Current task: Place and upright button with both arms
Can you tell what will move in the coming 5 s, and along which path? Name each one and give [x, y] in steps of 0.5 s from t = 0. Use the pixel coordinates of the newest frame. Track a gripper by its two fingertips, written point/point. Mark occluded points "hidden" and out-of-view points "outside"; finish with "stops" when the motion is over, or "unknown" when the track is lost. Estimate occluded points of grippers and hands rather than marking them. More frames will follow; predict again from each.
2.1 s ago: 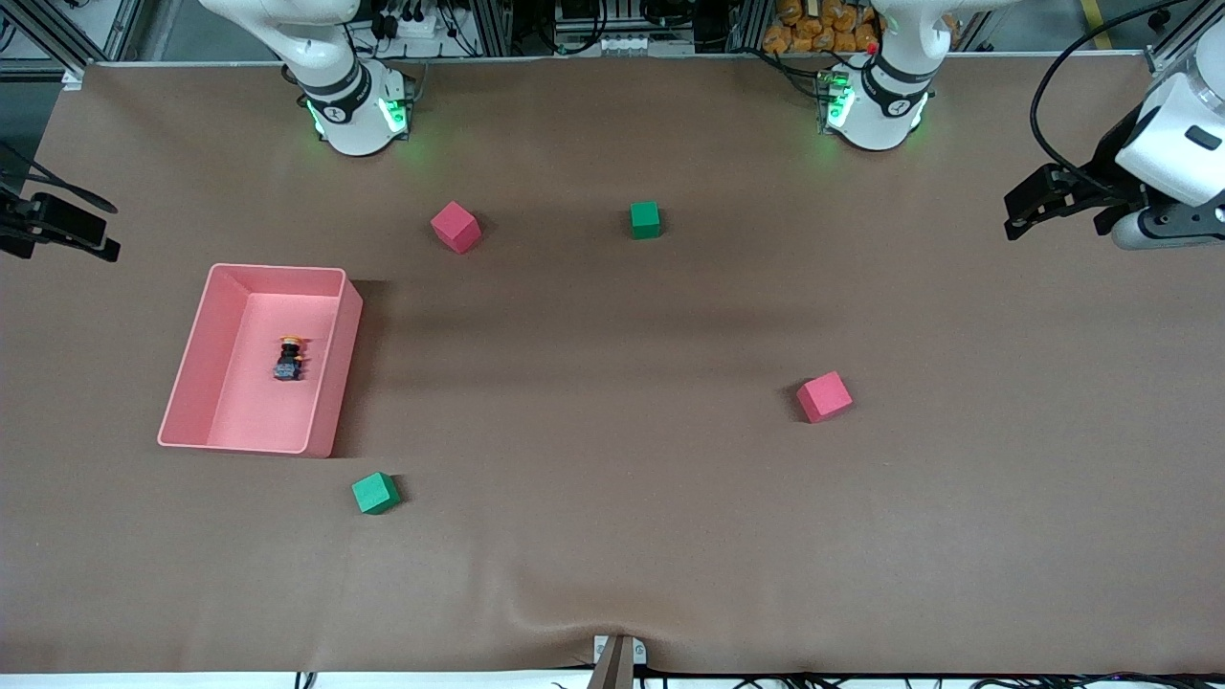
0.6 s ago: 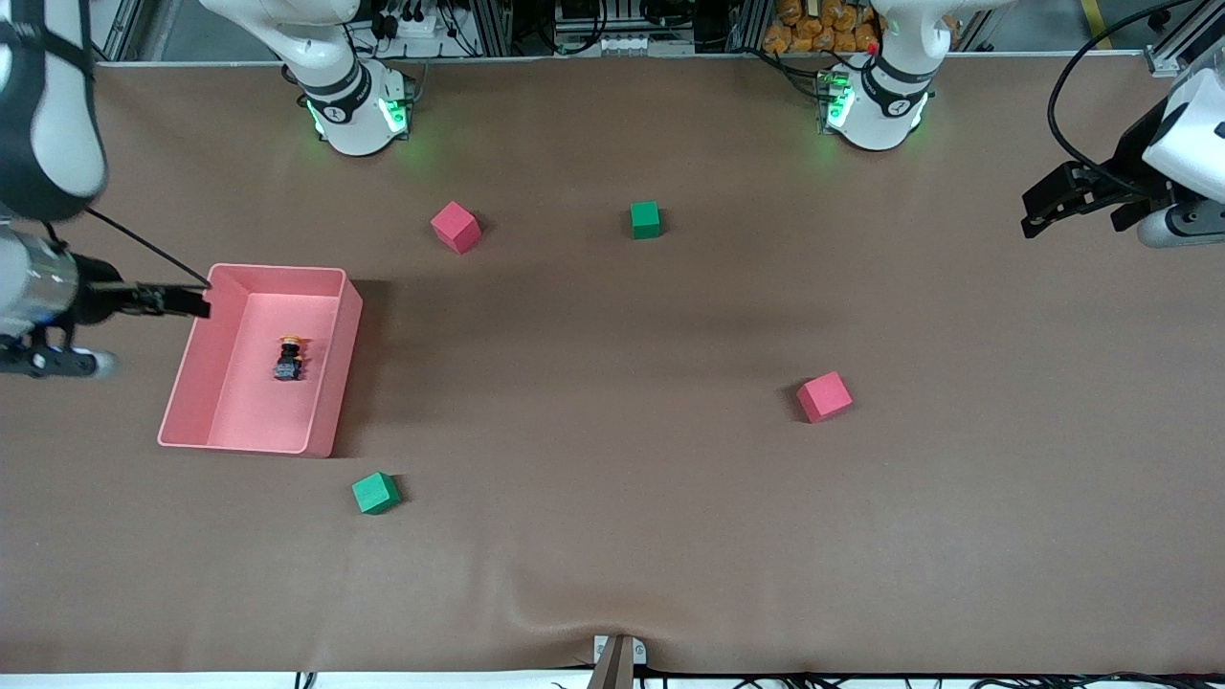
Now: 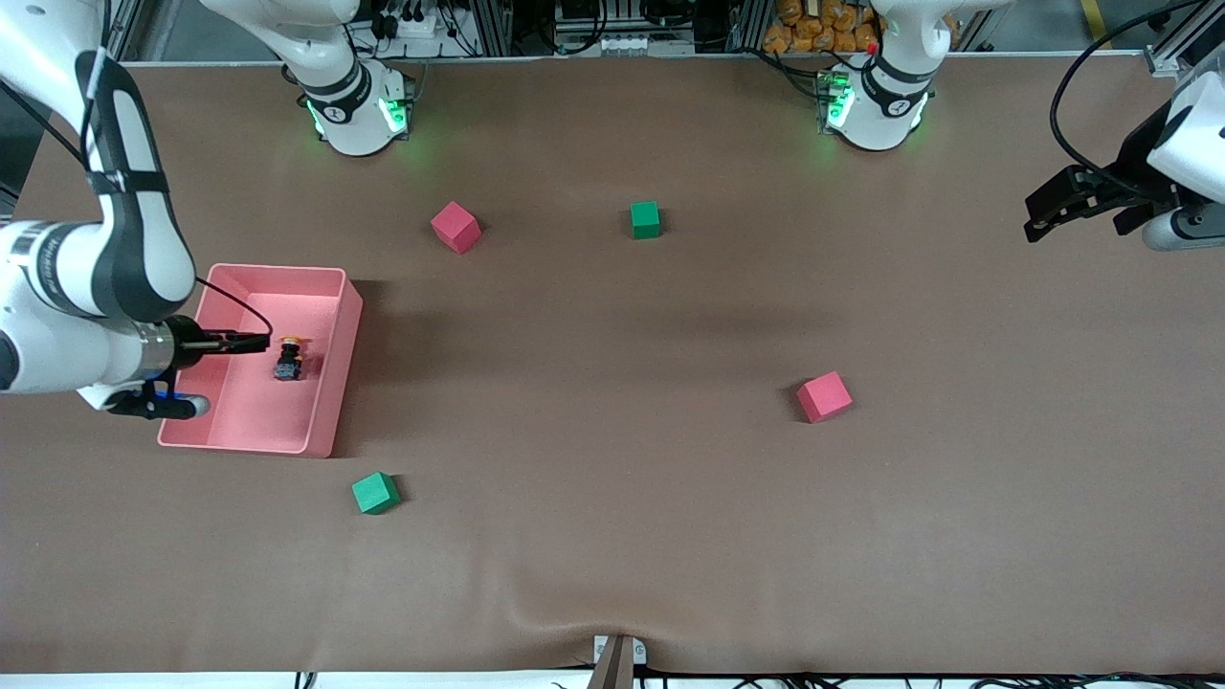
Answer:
robot's left gripper: [1030, 235]/[1114, 227] [1035, 233]/[1119, 224] [1034, 229]/[1117, 220] [1036, 223]/[1119, 213] [1045, 224]/[1128, 213] [1047, 224]/[1130, 213] [1054, 229]/[1137, 218] [1058, 231]/[1141, 220] stops
robot's right gripper: [211, 336]/[264, 339] [235, 359]/[284, 360] [240, 359]/[288, 359] [257, 347]/[304, 346] [262, 346]/[308, 344] [268, 348]/[314, 346] [277, 346]/[308, 345] [282, 346]/[299, 345] [278, 350]/[295, 349] [242, 338]/[261, 337] [279, 353]/[300, 349]

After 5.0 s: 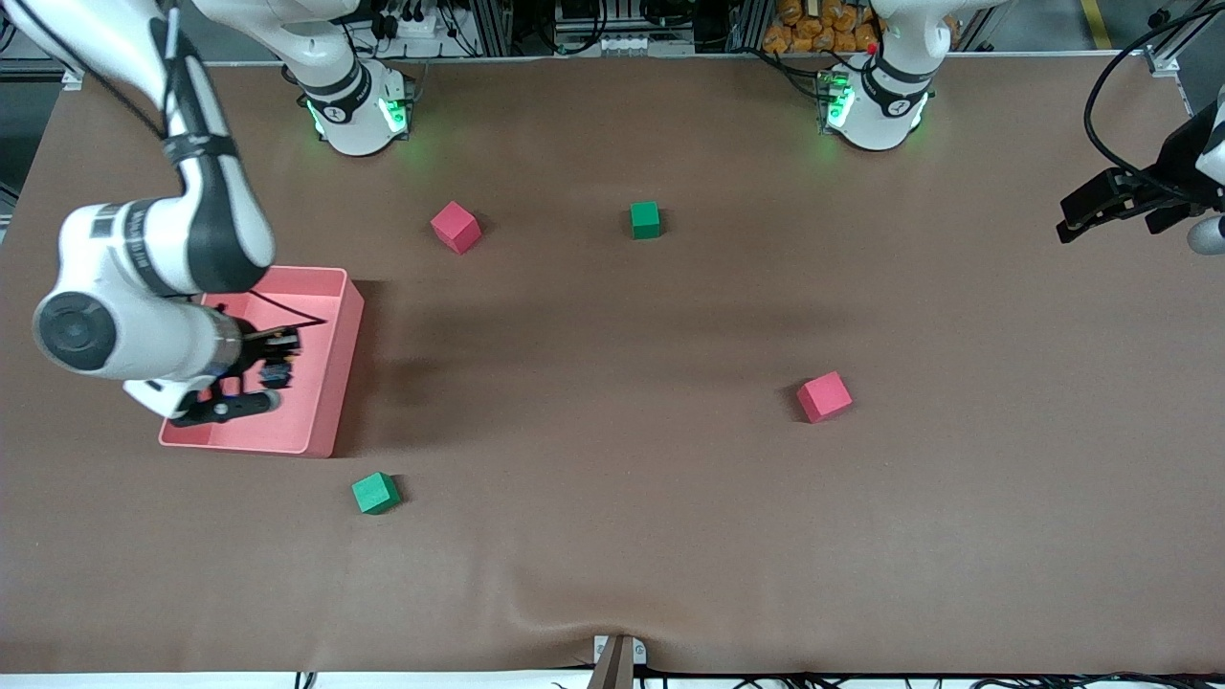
black push button with orange cap: [276, 362] [409, 341] [503, 341] [567, 342] [588, 344] stops
robot's left gripper: [1064, 236]/[1148, 226] [1064, 240]/[1148, 232] [1060, 246]/[1143, 239] [1057, 247]/[1140, 240] [1051, 259]/[1132, 252] [1052, 259]/[1133, 252] [1041, 266]/[1121, 260] [1040, 275]/[1120, 270] [1025, 276]/[1105, 273] [944, 300]/[1020, 304] [805, 311]/[876, 320]
robot's right gripper: [272, 352]/[293, 349] [404, 329]/[425, 326] [496, 326]/[515, 323] [557, 330]/[575, 329] [575, 336]/[591, 336] [579, 333]/[596, 332] [579, 344]/[605, 343] [569, 352]/[614, 349] [547, 362]/[597, 358] [445, 355]/[504, 349] [294, 342]/[359, 337]

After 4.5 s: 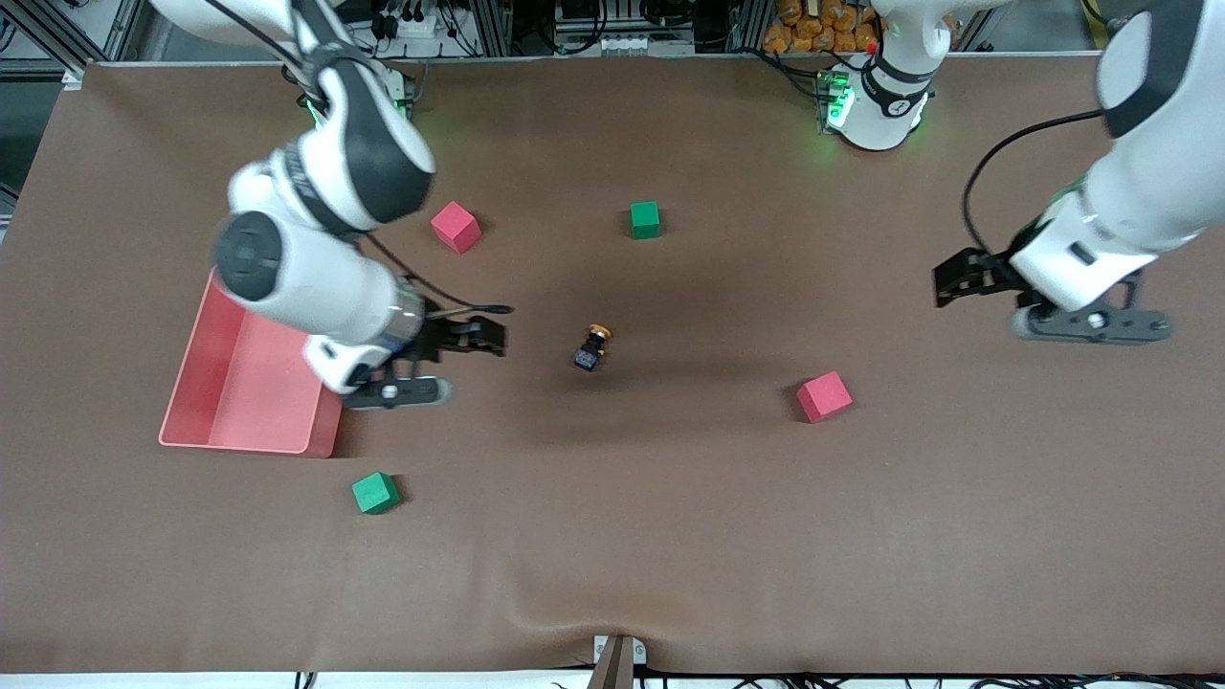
robot's left gripper: [939, 301]/[1015, 305] [800, 312]/[871, 321] [739, 324]/[804, 337] [672, 331]/[733, 350] [631, 330]/[687, 349] [605, 339]/[659, 351] [582, 333]/[631, 346] [575, 336]/[620, 348] [573, 338]/[616, 349] [567, 332]/[603, 343] [568, 340]/[604, 353]
robot's right gripper: [438, 355]/[498, 349] [288, 341]/[353, 336] [141, 343]/[212, 334] [84, 323]/[163, 316] [72, 321]/[152, 312] [74, 315]/[154, 306] [71, 303]/[152, 294] [92, 305]/[169, 293] [90, 305]/[168, 293] [84, 306]/[162, 293] [74, 305]/[154, 293]

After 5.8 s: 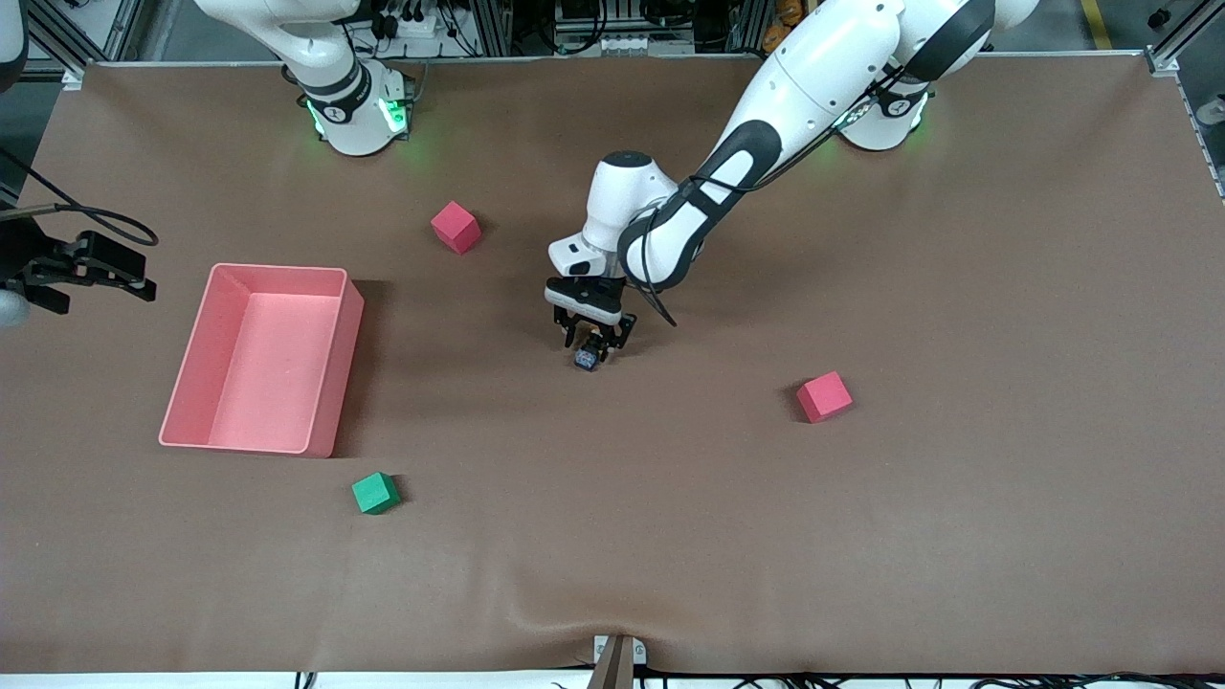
black push button with orange cap: [593, 348] [593, 348] [593, 348] [593, 348] [592, 348] [586, 353] [573, 354] [560, 350] [549, 345] [538, 340] [535, 339]
robot's left gripper: [569, 344]/[602, 357] [568, 345]/[600, 358] [569, 350]/[599, 363] [572, 353]/[597, 365] [575, 355]/[594, 363] [573, 359]/[593, 367] [559, 360]/[581, 363] [533, 349]/[553, 343] [534, 347]/[546, 332] [536, 355]/[540, 336] [543, 356]/[545, 336]
robot's right gripper: [70, 305]/[150, 293] [65, 305]/[146, 293] [52, 304]/[133, 294] [54, 304]/[136, 293] [59, 304]/[140, 293] [55, 304]/[137, 293] [28, 287]/[114, 276] [29, 258]/[114, 248] stops

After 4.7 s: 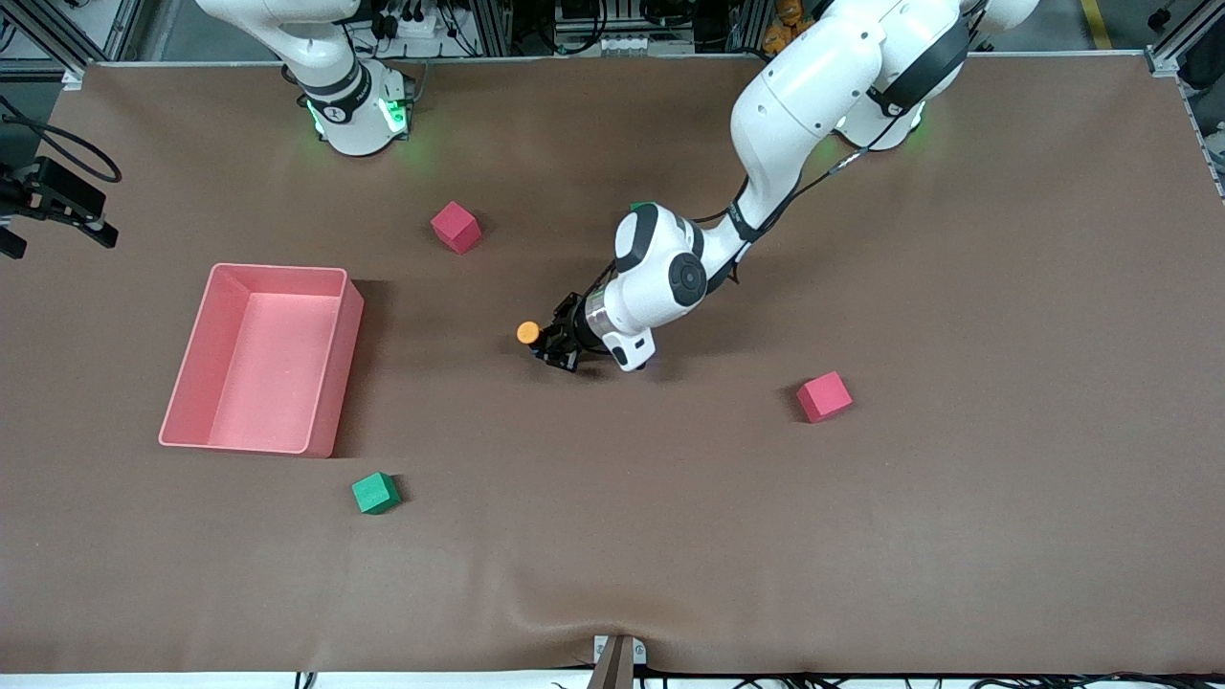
robot's left gripper: [539, 356]/[542, 336] [542, 354]/[543, 334] [539, 359]/[543, 324] [569, 382]/[574, 333] [691, 433]/[696, 376] [820, 467]/[830, 406] [912, 421]/[952, 372] [1043, 328]/[1112, 305] [1100, 273]/[1177, 260] [1098, 247]/[1174, 237] [1088, 233]/[1167, 224]
robot's right gripper: [27, 251]/[112, 241] [36, 243]/[119, 232] [42, 206]/[123, 195] [40, 204]/[120, 193] [39, 205]/[120, 195] [37, 206]/[118, 196] [34, 207]/[116, 197] [23, 204]/[107, 194] stops

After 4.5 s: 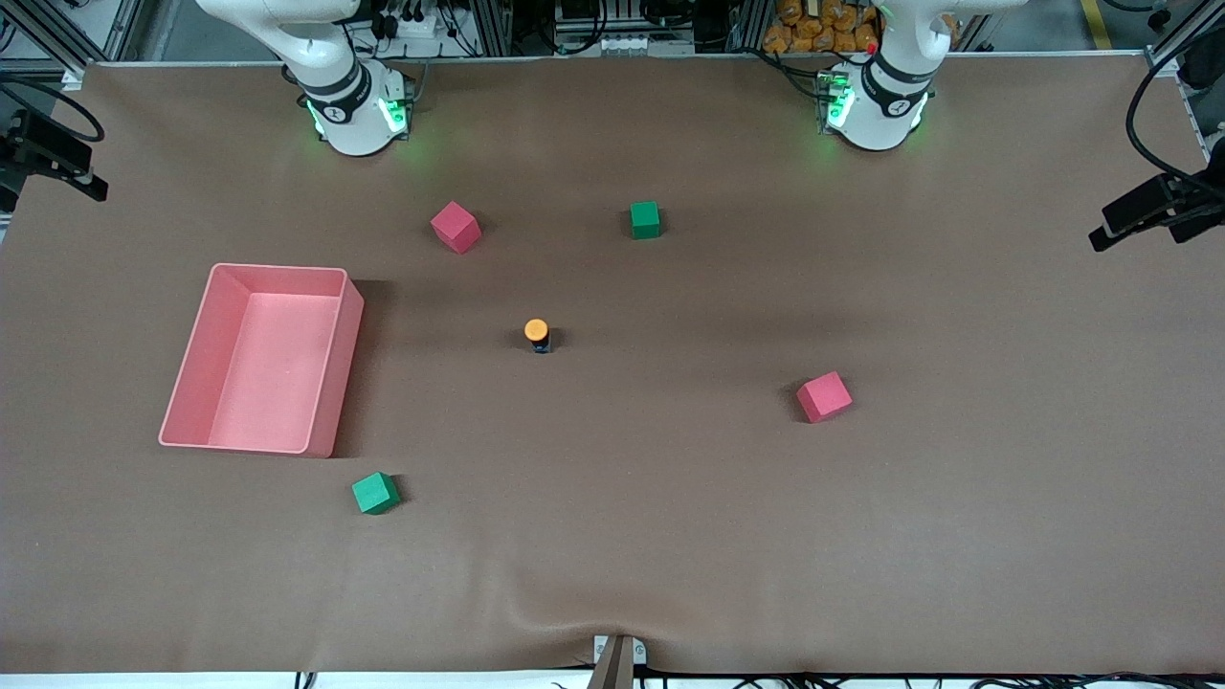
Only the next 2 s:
robot's left gripper: [1098, 245]/[1174, 236] [1088, 232]/[1167, 224] [1076, 220]/[1159, 213] stops

